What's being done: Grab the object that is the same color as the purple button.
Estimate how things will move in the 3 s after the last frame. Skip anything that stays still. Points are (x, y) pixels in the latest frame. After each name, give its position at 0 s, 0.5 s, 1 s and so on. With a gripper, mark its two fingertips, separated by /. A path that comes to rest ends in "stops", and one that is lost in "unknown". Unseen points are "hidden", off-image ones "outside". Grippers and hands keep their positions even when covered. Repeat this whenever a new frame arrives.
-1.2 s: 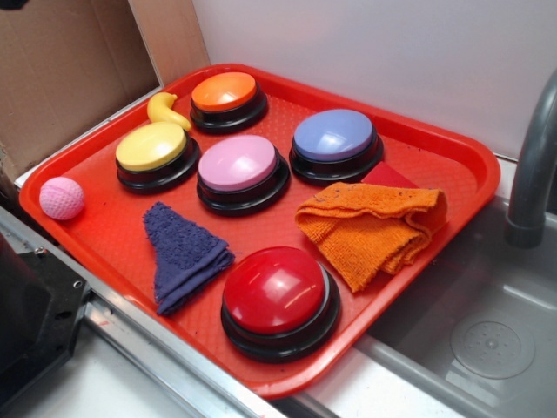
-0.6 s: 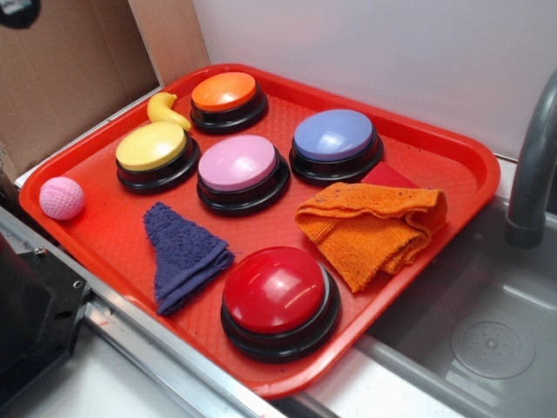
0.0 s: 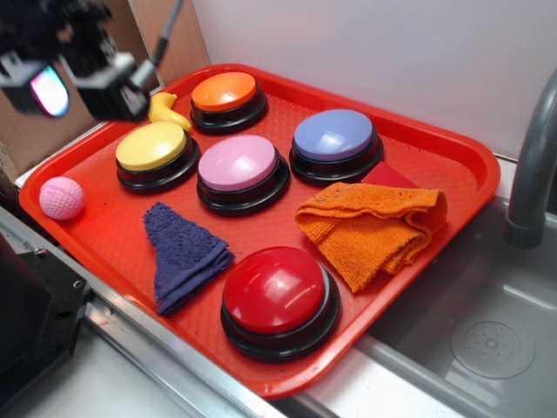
dark purple cloth: (184, 257) (184, 257) (184, 257) (180, 258) (161, 226) (138, 185) (124, 161)
robot's right gripper: (65, 107)/(129, 107) (119, 205)/(189, 194) (146, 234)/(213, 217) (166, 249)/(228, 232) (175, 247)/(216, 235) (168, 202)/(201, 199) (147, 116)/(177, 121)

